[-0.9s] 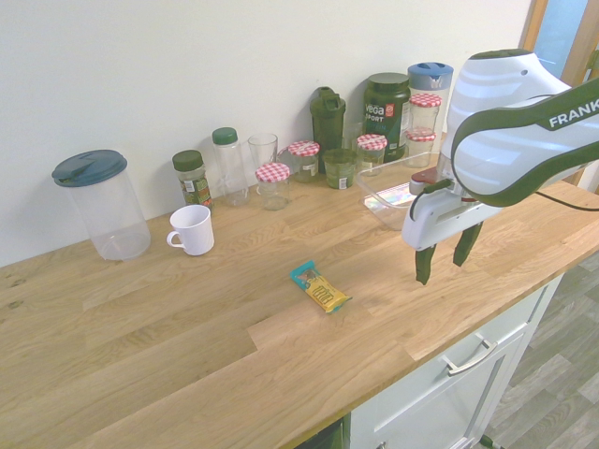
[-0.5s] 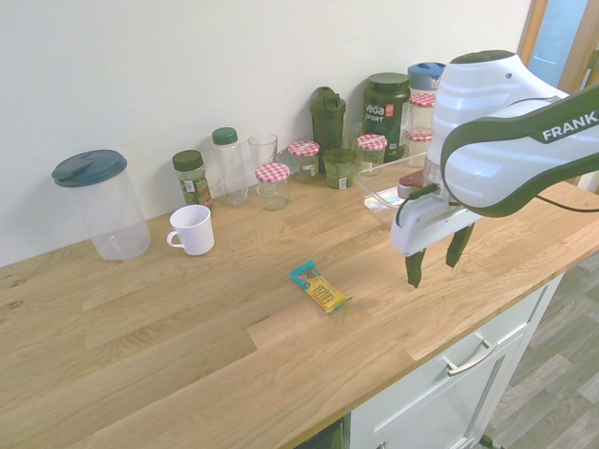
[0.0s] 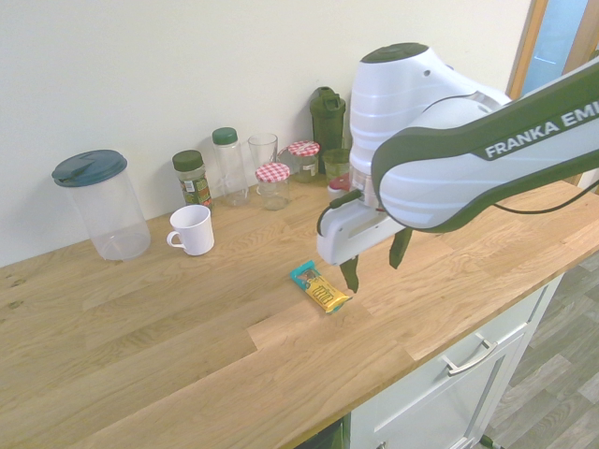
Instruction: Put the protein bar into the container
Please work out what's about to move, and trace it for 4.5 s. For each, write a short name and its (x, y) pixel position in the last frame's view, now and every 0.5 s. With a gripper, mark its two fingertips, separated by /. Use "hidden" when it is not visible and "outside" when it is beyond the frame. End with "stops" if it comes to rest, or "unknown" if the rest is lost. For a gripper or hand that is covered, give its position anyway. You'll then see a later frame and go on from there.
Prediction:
yellow and teal protein bar: (320, 287) (320, 287) (320, 287) (320, 287) (321, 287) (321, 286) (358, 232) (411, 169) (434, 180) (446, 185)
robot gripper: (354, 292)/(394, 268) (324, 307)/(362, 281) (305, 312)/(343, 287) (295, 305)/(332, 281) (294, 297)/(326, 279) (302, 290)/(324, 278) (343, 233)/(360, 223) (396, 168)/(413, 161) (420, 179)/(436, 173) (433, 184)/(448, 180)

